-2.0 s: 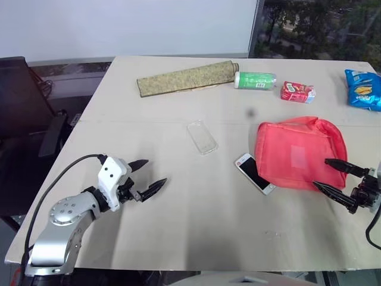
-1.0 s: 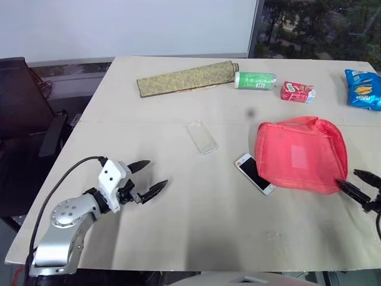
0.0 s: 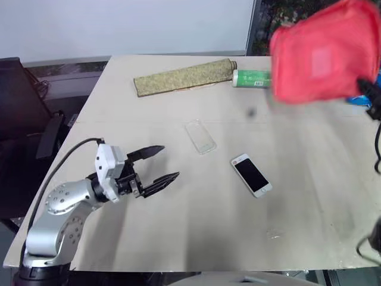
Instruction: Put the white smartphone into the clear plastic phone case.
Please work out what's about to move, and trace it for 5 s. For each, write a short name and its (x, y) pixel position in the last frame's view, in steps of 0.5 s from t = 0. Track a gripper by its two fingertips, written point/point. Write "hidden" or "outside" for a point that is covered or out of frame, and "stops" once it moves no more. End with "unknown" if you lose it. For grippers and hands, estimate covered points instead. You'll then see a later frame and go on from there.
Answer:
red fabric pouch: (326, 55) (318, 80) (317, 86) (315, 87) (312, 87) stops
clear plastic phone case: (202, 137) (202, 137) (202, 137) (199, 140) (193, 148) (190, 165) (197, 173) (202, 180) stops
white smartphone: (252, 176) (252, 176) (252, 176) (251, 176) (250, 175) (249, 175) (248, 175) (248, 175) (246, 172) (251, 167) (250, 167)
left gripper: (165, 147)/(180, 173) (179, 144)/(189, 171) (194, 134)/(196, 160) (200, 137)/(198, 157) (199, 153)/(199, 163) (201, 173)/(201, 175) (205, 159)/(209, 174) (203, 149)/(211, 174) (195, 154)/(202, 182) (189, 151)/(197, 179) (186, 153)/(194, 181)
right gripper: (359, 79)/(357, 82) (361, 102)/(343, 103) (313, 143)/(297, 161) (285, 163)/(272, 188) (283, 163)/(270, 189) (280, 164)/(267, 189) (269, 168)/(254, 189) (260, 171)/(242, 188) (254, 167)/(240, 181) (264, 156)/(254, 165) (260, 162)/(240, 175)

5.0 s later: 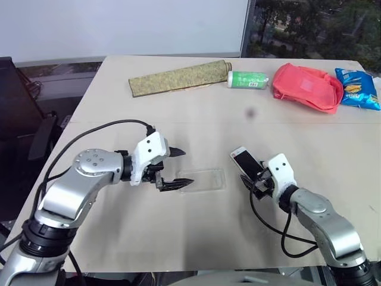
white smartphone: (250, 167) (249, 166) (250, 164) (251, 163) (251, 163) (253, 162) (253, 161) (253, 162) (251, 159) (249, 150) (230, 167)
left gripper: (186, 153)/(194, 181) (186, 152)/(194, 180) (188, 154)/(194, 176) (191, 162)/(192, 169) (193, 169)/(193, 170) (193, 168)/(193, 170) (194, 164)/(194, 166) (196, 162)/(196, 164) (197, 161)/(197, 163) (199, 159)/(199, 161) (201, 163)/(201, 165)
right gripper: (260, 162)/(240, 175) (257, 161)/(242, 173) (256, 157)/(243, 171) (255, 154)/(239, 169) (257, 157)/(242, 170) (256, 155)/(245, 169) (255, 153)/(248, 169) (263, 161)/(252, 176) (264, 161)/(251, 174) (262, 146)/(257, 167) (241, 156)/(246, 179)

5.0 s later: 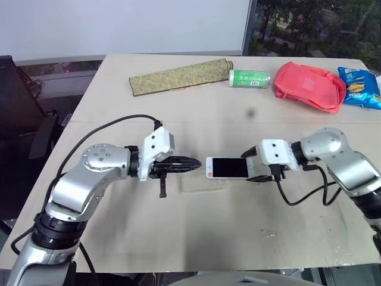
white smartphone: (230, 167) (221, 173) (221, 175) (220, 176) (222, 176) (221, 177) (221, 177) (222, 175) (218, 176) (214, 177) (213, 177)
left gripper: (201, 163)/(201, 165) (210, 174)/(210, 176) (211, 177)/(211, 179) (211, 179)/(211, 181) (212, 180)/(212, 182) (202, 182)/(202, 183) (180, 183)/(180, 184) (185, 176)/(185, 178) (196, 168)/(196, 170) (202, 172)/(202, 174) (201, 173)/(201, 175)
right gripper: (241, 156)/(246, 179) (230, 160)/(238, 182) (230, 162)/(237, 184) (229, 163)/(236, 185) (230, 158)/(237, 185) (245, 154)/(247, 172) (243, 166)/(244, 171) (243, 167)/(243, 170) (239, 169)/(239, 172) (236, 172)/(236, 174) (234, 157)/(234, 159)

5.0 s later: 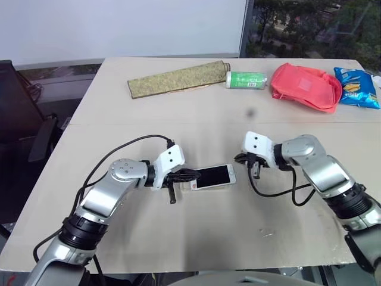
clear plastic phone case: (205, 179) (205, 179) (205, 179) (205, 179) (205, 179) (205, 179) (215, 179) (215, 180) (213, 180) (211, 180) (210, 180)
left gripper: (201, 173)/(201, 175) (203, 173)/(203, 175) (205, 173)/(205, 175) (203, 170)/(203, 172) (201, 165)/(201, 167) (173, 168)/(173, 170) (192, 175)/(192, 176) (192, 175)/(192, 177) (220, 176)/(220, 178) (215, 182)/(215, 184) (209, 178)/(209, 180)
right gripper: (234, 157)/(234, 159) (233, 168)/(233, 170) (234, 180)/(234, 182) (236, 181)/(236, 184) (239, 175)/(239, 177) (251, 170)/(251, 172) (239, 176)/(239, 178) (239, 176)/(239, 178) (235, 172)/(235, 174) (233, 176)/(233, 178) (232, 173)/(232, 174)

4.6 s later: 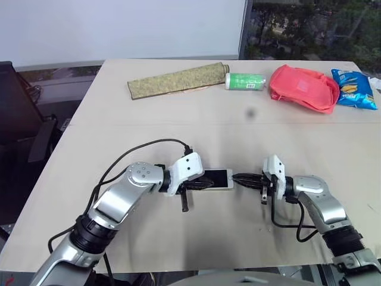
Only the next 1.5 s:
left gripper: (214, 182)/(214, 184) (207, 177)/(207, 180) (201, 173)/(201, 175) (192, 167)/(192, 169)
right gripper: (232, 176)/(232, 178) (232, 172)/(232, 174) (232, 167)/(232, 169) (237, 164)/(237, 166)

